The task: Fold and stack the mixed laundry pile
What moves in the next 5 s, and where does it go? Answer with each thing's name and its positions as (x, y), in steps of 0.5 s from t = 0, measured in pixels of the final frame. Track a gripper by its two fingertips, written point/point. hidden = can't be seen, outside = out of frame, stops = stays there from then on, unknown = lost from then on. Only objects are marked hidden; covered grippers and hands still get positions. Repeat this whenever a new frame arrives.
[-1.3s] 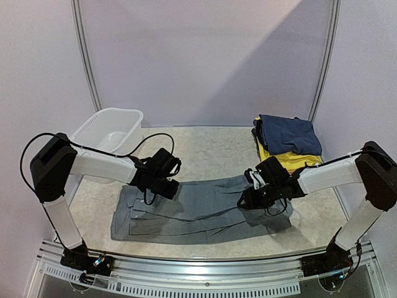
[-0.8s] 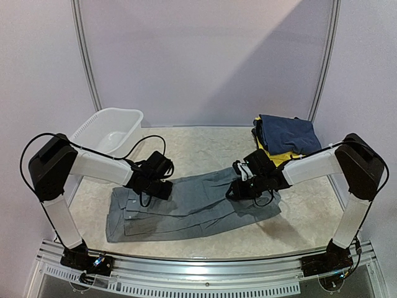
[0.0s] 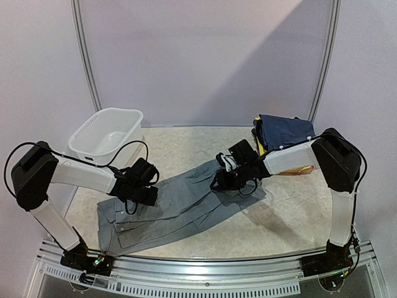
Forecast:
grey button-up shirt: (176, 207) (185, 203) (194, 199) (204, 195) (213, 194) stops
robot's left gripper: (149, 197)/(153, 198) (146, 200)/(150, 201) (155, 200)/(160, 200) (183, 203)/(187, 203) (198, 206)/(202, 206) (196, 206)/(200, 207) (178, 194)/(183, 196) (148, 197)/(168, 205) (159, 224)/(171, 231) (165, 242)/(176, 248) (170, 244)/(179, 249)
robot's right gripper: (212, 188)/(219, 187) (207, 175)/(215, 176) (209, 157)/(215, 159) (208, 150)/(214, 153) (207, 150)/(212, 153) (205, 149)/(211, 152) (200, 131)/(209, 133) (224, 164)/(244, 164) (236, 224)/(256, 223) (237, 250)/(248, 250) (240, 252)/(244, 252)

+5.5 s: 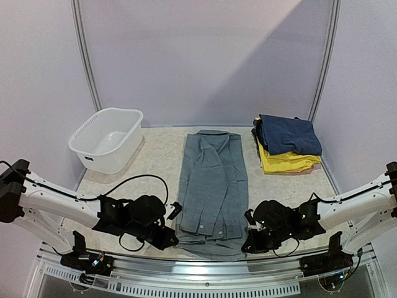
grey button-up shirt: (213, 195) (213, 183) (213, 173) (212, 169) (213, 166) (213, 166) (213, 172) stops
robot's left gripper: (177, 243)/(177, 243) (179, 214)/(179, 214) (181, 183)/(181, 183) (181, 169)/(181, 169) (185, 169)/(185, 169) (182, 168)/(188, 169) (172, 151)/(189, 153) (186, 170)/(200, 176) (181, 177)/(195, 182) (186, 178)/(192, 180) (190, 178)/(190, 178)
robot's right gripper: (243, 249)/(243, 249) (244, 219)/(245, 219) (243, 192)/(244, 192) (242, 172)/(243, 172) (241, 172)/(242, 172) (237, 172)/(244, 172) (236, 159)/(251, 160) (226, 177)/(237, 178) (236, 182)/(251, 182) (234, 180)/(247, 181) (239, 178)/(240, 178)

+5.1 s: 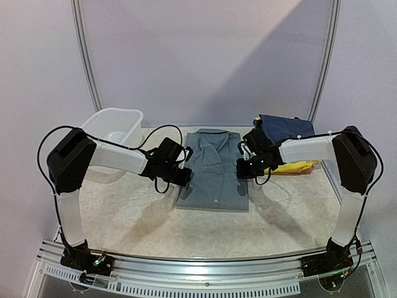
robot's left gripper: (189, 179)/(189, 179) (185, 166)/(185, 166) (186, 164)/(186, 164) (178, 158)/(190, 160) (197, 158)/(203, 160) (201, 185)/(205, 186) (200, 192)/(202, 194) (203, 193)/(205, 194) (203, 193)/(205, 194) (204, 194)/(205, 194) (208, 192)/(211, 193)
robot's right gripper: (238, 175)/(239, 175) (236, 153)/(236, 153) (239, 161)/(240, 161) (236, 160)/(237, 160) (235, 160)/(235, 160) (234, 160)/(234, 160) (232, 161)/(236, 161) (232, 149)/(244, 150) (218, 171)/(221, 171) (225, 188)/(227, 188) (231, 192)/(234, 193)

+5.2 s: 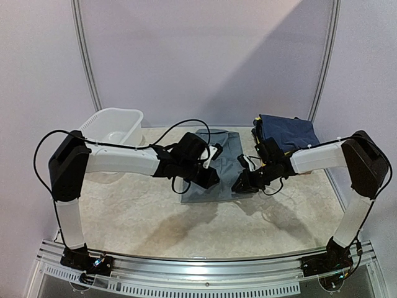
robot's left gripper: (216, 180)/(219, 182) (222, 182)/(224, 182) (224, 186)/(225, 187) (221, 170)/(223, 171) (218, 182)/(219, 183) (219, 184)/(220, 185) (214, 180)/(219, 184) (211, 182)/(218, 198) (221, 191)/(223, 207) (219, 192)/(219, 198) (215, 202)/(215, 202)
robot's right gripper: (233, 189)/(236, 190) (226, 169)/(229, 170) (228, 180)/(231, 181) (230, 172)/(233, 173) (226, 170)/(228, 171) (227, 179)/(230, 180) (229, 173)/(233, 174) (248, 156)/(257, 158) (262, 162)/(274, 164) (264, 162)/(276, 165) (256, 166)/(266, 168)

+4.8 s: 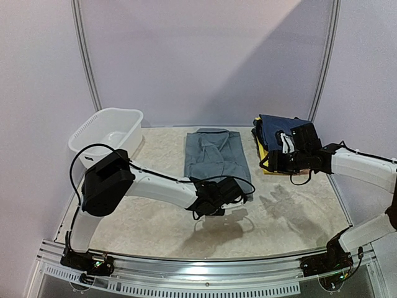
grey button-up shirt: (217, 168) (215, 183) (214, 195) (214, 197) (215, 196) (216, 191) (217, 185) (216, 177) (213, 183) (210, 201) (208, 223)
robot's left gripper: (217, 197)/(217, 197) (214, 216)/(214, 216) (209, 226)/(209, 227) (212, 218)/(212, 218) (211, 201)/(211, 201) (215, 188)/(215, 188) (217, 167)/(217, 167) (213, 163)/(213, 163) (210, 169)/(210, 170) (205, 203)/(205, 203) (202, 209)/(202, 209)
robot's right gripper: (260, 164)/(272, 166) (237, 172)/(243, 173) (219, 190)/(222, 189) (218, 216)/(220, 214) (219, 213)/(224, 211) (237, 182)/(246, 182) (257, 173)/(267, 173) (255, 170)/(264, 170) (244, 170)/(252, 170) (237, 147)/(245, 147) (212, 176)/(216, 176)

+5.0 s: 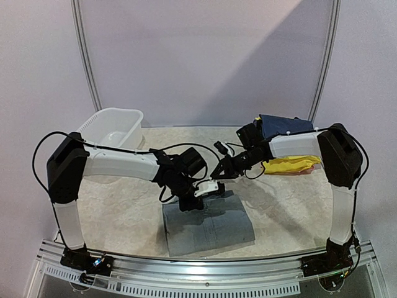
grey button-up shirt: (208, 224) (208, 224) (206, 220) (204, 216) stops
robot's left gripper: (202, 209)/(202, 209) (202, 208)/(202, 209) (202, 200)/(202, 201) (196, 191)/(196, 191) (194, 194)/(194, 194) (194, 194)/(194, 194) (185, 173)/(194, 191) (184, 186)/(189, 192) (187, 212)/(190, 215) (181, 225)/(183, 228) (183, 220)/(186, 223)
robot's right gripper: (211, 177)/(214, 178) (208, 196)/(208, 196) (208, 200)/(209, 200) (208, 200)/(209, 201) (208, 198)/(211, 198) (222, 178)/(237, 179) (240, 172)/(258, 172) (217, 200)/(220, 199) (209, 225)/(211, 225) (210, 228)/(211, 227) (203, 213)/(204, 213)

